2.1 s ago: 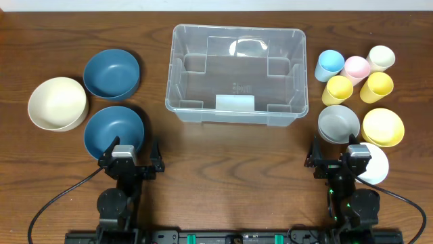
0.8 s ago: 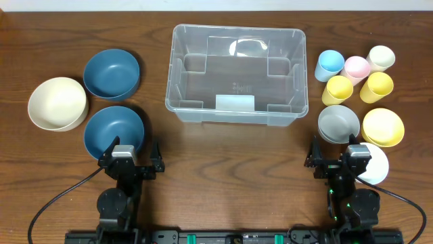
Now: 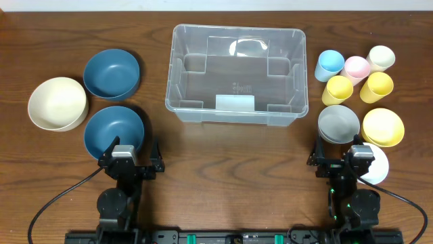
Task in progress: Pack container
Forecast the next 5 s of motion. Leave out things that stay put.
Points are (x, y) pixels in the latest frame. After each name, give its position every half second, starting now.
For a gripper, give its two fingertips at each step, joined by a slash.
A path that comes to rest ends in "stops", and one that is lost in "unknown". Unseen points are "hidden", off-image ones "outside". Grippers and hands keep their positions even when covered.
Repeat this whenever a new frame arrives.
small white bowl: (367, 163) (367, 163) (367, 163) (367, 163) (367, 163) (366, 163) (363, 163) (353, 162) (328, 162) (293, 155) (270, 95)
robot's right gripper: (317, 135)/(353, 136) (331, 137)/(370, 139) (343, 135)/(388, 140) (325, 148)/(361, 156) (372, 149)/(398, 180) (370, 161)/(386, 186) (356, 170)/(369, 190) (356, 183)/(359, 187) (345, 177)/(345, 177) (309, 168)/(309, 168) (284, 96)/(284, 96)

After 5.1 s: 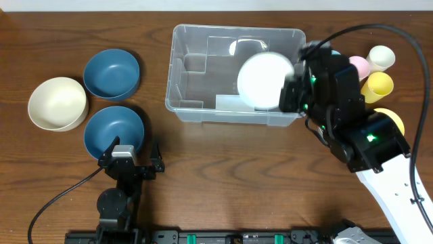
small white bowl: (266, 81) (267, 54) (265, 59) (262, 63) (262, 65) stops
small grey bowl: (338, 124) hidden (338, 124) (338, 124) (338, 124) (338, 124) (338, 124) (338, 124) (335, 128) (330, 134) (328, 117)
robot's right gripper: (286, 75)/(286, 75) (279, 56)/(279, 56) (286, 59)/(286, 59) (277, 68)/(277, 68) (271, 70)/(283, 71) (266, 48)/(294, 50) (345, 87)/(375, 105) (347, 122)/(364, 141) (339, 140)/(346, 149) (342, 149)/(342, 149) (357, 132)/(357, 132)

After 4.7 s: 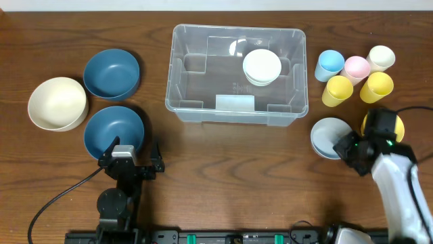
small grey bowl: (332, 138) (325, 99) (293, 60) (267, 58) (262, 65) stops
small yellow bowl: (383, 127) (383, 127) (383, 127) (383, 127) (383, 127) (383, 127) (383, 127) (383, 127) (382, 127) (368, 132) (350, 119)
robot's right gripper: (344, 152)/(344, 152) (360, 109)/(360, 109) (308, 58)/(308, 58) (284, 59)/(284, 59) (276, 67)/(280, 67) (270, 59)/(285, 59) (348, 59)/(365, 67) (395, 115)/(406, 128) (380, 140)/(388, 152) (377, 150)/(377, 150) (363, 133)/(363, 133)

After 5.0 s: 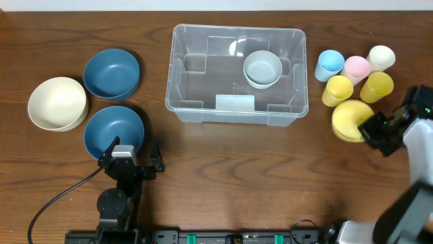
small yellow bowl: (353, 121) (312, 84) (280, 51) (263, 56) (262, 64) stops
yellow cup: (337, 91) (337, 91) (337, 91) (337, 91) hidden (337, 91) (337, 91) (337, 91) (337, 94) (338, 98) (323, 90)
robot's right gripper: (363, 136)/(363, 136) (334, 85)/(334, 85) (296, 44)/(296, 44) (280, 62)/(280, 62) (270, 66)/(285, 69) (261, 55)/(279, 56) (343, 48)/(365, 59) (350, 82)/(366, 94) (341, 98)/(352, 107) (343, 109)/(343, 109) (373, 72)/(373, 72)

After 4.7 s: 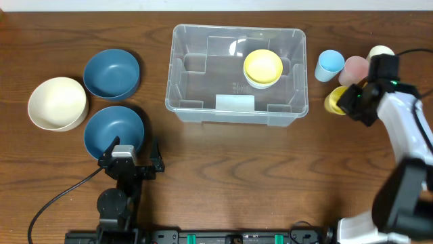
yellow cup: (339, 100) (312, 83) (284, 66) (257, 91) (260, 99) stops
yellow cup: (376, 87) hidden hidden (376, 87) (376, 87) (376, 87) (376, 87) (376, 87) (376, 88) (373, 92) (357, 94)
robot's right gripper: (347, 109)/(347, 109) (355, 58)/(355, 58) (292, 69)/(292, 69) (265, 95)/(265, 95) (270, 105)/(270, 105) (265, 105)/(275, 105) (269, 63)/(285, 64) (363, 67)/(377, 76) (380, 92)/(391, 101) (380, 98)/(386, 103) (375, 113)/(375, 113)

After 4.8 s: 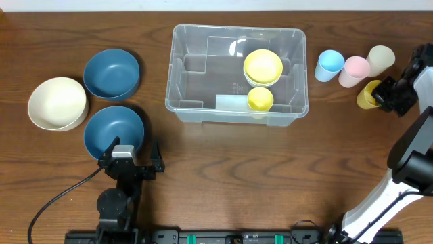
yellow cup: (372, 95) (333, 92) (294, 90) (263, 89) (263, 95) (260, 98) stops
light blue cup: (329, 66) (329, 66) (329, 66) (329, 66) (329, 66) (329, 66) (329, 66) (329, 66) (327, 68) (319, 71) (300, 76)
robot's right gripper: (377, 106)/(378, 106) (372, 85)/(372, 85) (285, 65)/(285, 65) (274, 92)/(274, 92) (272, 97)/(275, 97) (263, 90)/(280, 91) (334, 53)/(348, 60) (337, 67)/(347, 73) (334, 77)/(337, 79) (335, 78)/(335, 78) (366, 47)/(366, 47)

